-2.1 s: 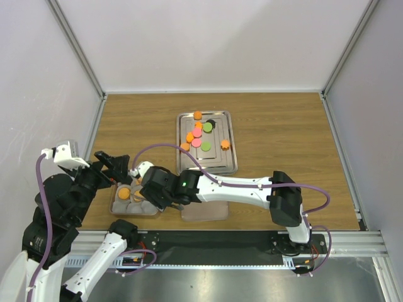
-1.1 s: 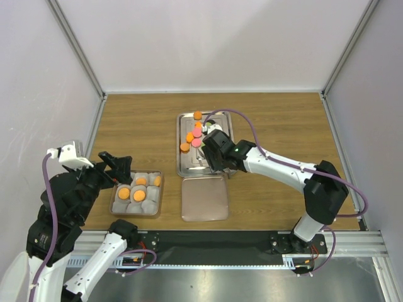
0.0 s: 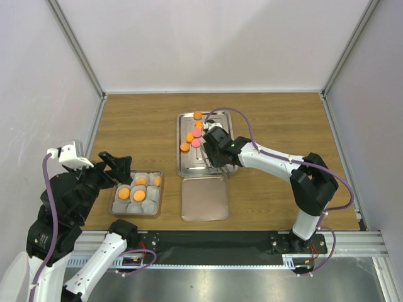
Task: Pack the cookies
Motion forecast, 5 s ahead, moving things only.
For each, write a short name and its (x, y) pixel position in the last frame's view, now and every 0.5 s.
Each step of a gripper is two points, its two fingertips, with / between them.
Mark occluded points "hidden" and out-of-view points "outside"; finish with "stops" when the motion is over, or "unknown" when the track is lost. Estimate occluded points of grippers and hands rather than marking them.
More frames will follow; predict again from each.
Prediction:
round green cookie: hidden (206, 139) (170, 154) (155, 175) (151, 190) (151, 192) stops
metal tongs: (215, 160) (217, 155) (189, 169) (177, 189) (174, 201) (174, 202) (190, 185) (224, 161) (232, 159) stops
robot's right gripper: (214, 163)/(222, 159) (216, 160)/(222, 158) (198, 168)/(204, 164) (171, 201)/(176, 195) (172, 204)/(177, 198) (171, 205)/(178, 197) (173, 199)/(180, 191) (222, 161)/(231, 157) (231, 161)/(240, 159) stops

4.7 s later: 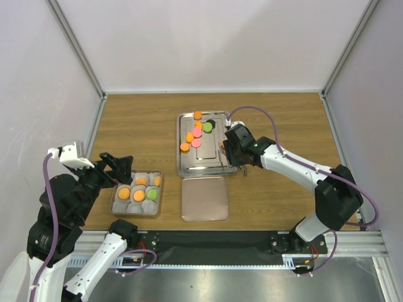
flower-shaped orange cookie: (225, 144) (224, 144) (223, 143) (221, 141) (207, 133) (163, 148) (136, 184) (126, 192) (121, 201) (120, 204) (119, 207)
metal tongs: (233, 159) (233, 158) (232, 158) (229, 155) (219, 148) (184, 158) (161, 187) (150, 194) (145, 201) (143, 203) (142, 203)
robot's left gripper: (107, 159)/(131, 155) (107, 159)/(131, 155) (107, 159)/(131, 155) (105, 159)/(129, 155) (107, 153)/(131, 149) (89, 141)/(111, 125) (84, 164)/(105, 144) (93, 167)/(113, 148) (96, 167)/(117, 148) (96, 169)/(117, 150) (98, 170)/(119, 152)
robot's right gripper: (231, 162)/(240, 159) (231, 161)/(240, 159) (230, 160)/(238, 158) (228, 157)/(235, 155) (219, 151)/(226, 149) (185, 157)/(191, 153) (162, 190)/(167, 185) (153, 198)/(158, 193) (146, 205)/(150, 199) (144, 208)/(148, 203) (143, 209)/(149, 202)

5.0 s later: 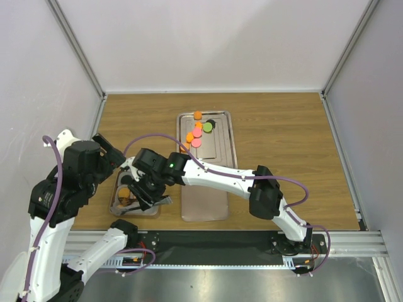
round orange cookie: (184, 147) (184, 147) hidden (184, 147) (184, 147) (184, 147) (184, 147) (185, 146) (185, 146) (186, 142) (167, 143)
metal tongs: (142, 203) (143, 201) (150, 185) (203, 143) (205, 142) (199, 147) (196, 151) (196, 151) (196, 151) (196, 148) (183, 148)
robot's left gripper: (98, 170)/(119, 152) (99, 170)/(120, 152) (101, 170)/(122, 152) (111, 160)/(132, 144) (114, 150)/(137, 136) (112, 152)/(134, 138) (112, 153)/(134, 139) (112, 153)/(135, 140) (114, 153)/(136, 139) (116, 152)/(138, 139) (113, 145)/(136, 132)
robot's right gripper: (143, 209)/(149, 202) (143, 208)/(149, 200) (148, 195)/(155, 187) (201, 142)/(210, 140) (206, 146)/(215, 143) (198, 156)/(207, 152) (194, 155)/(203, 151) (195, 155)/(203, 151) (195, 155)/(202, 152) (195, 150)/(201, 147) (185, 148)/(191, 144)

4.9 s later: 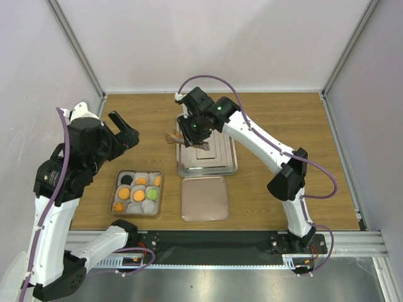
round orange cookie: (172, 136) (136, 193) (136, 201) (134, 204) (135, 206) (138, 207) stops
metal tongs: (187, 142) (157, 192) (156, 200) (153, 202) (154, 203) (153, 203) (155, 188) (183, 149) (211, 138) (207, 143) (204, 148)
robot's left gripper: (113, 146)/(136, 132) (105, 151)/(130, 138) (104, 154)/(128, 140) (97, 155)/(120, 140) (95, 156)/(118, 140) (93, 158)/(116, 141) (91, 156)/(113, 139) (93, 148)/(115, 131) (99, 144)/(121, 128) stops
robot's right gripper: (187, 146)/(193, 143) (158, 195)/(163, 190) (158, 204)/(163, 197) (155, 205)/(159, 199) (154, 207)/(159, 200) (154, 208)/(160, 199) (155, 198)/(161, 190) (184, 151)/(192, 146) (210, 142)/(220, 138) (205, 147)/(215, 143) (203, 152)/(212, 148)

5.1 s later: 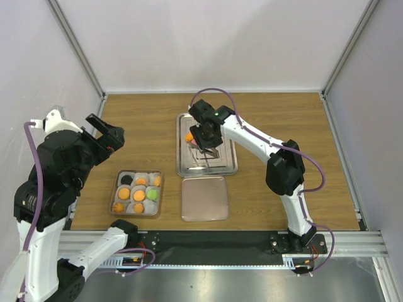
round pink cookie: (196, 143) (196, 142) (194, 138) (177, 150) (153, 188) (148, 200) (149, 202) (150, 203) stops
metal tongs: (204, 148) (205, 148) (205, 146) (191, 156) (172, 189) (166, 201) (167, 203) (168, 203) (170, 194) (174, 172) (219, 158)
robot's left gripper: (100, 144)/(122, 128) (100, 144)/(122, 128) (99, 144)/(121, 129) (100, 143)/(122, 127) (100, 141)/(122, 126) (99, 144)/(122, 128) (97, 147)/(120, 131) (97, 148)/(119, 133) (97, 148)/(119, 133) (98, 147)/(120, 132) (123, 152)/(144, 141)
robot's right gripper: (203, 152)/(212, 148) (204, 150)/(211, 147) (207, 145)/(214, 143) (182, 161)/(188, 157) (169, 198)/(173, 192) (168, 204)/(172, 197) (168, 207)/(173, 199) (168, 208)/(173, 199) (167, 207)/(173, 197) (173, 176)/(180, 169) (245, 130)/(254, 130)

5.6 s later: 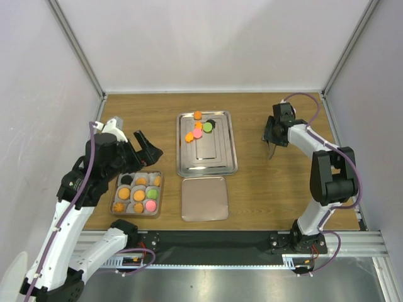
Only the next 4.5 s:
square rose-gold tin lid: (205, 199) (205, 199) (205, 199) (205, 199) (204, 199) (203, 197) (204, 186) (210, 180) (223, 183) (224, 184)
robot's left gripper: (141, 160)/(161, 152) (143, 163)/(164, 156) (148, 166)/(168, 159) (151, 171)/(171, 164) (151, 172)/(171, 165) (148, 174)/(168, 168) (153, 175)/(173, 170) (163, 173)/(181, 169) (172, 175)/(190, 171) (173, 174)/(192, 170)
robot's right gripper: (266, 140)/(277, 143) (261, 142)/(278, 146) (230, 179)/(239, 178) (230, 187)/(238, 186) (225, 190)/(231, 189) (226, 192)/(226, 192) (227, 174)/(227, 174) (229, 168)/(229, 168) (233, 161)/(234, 161) (248, 179)/(253, 179)

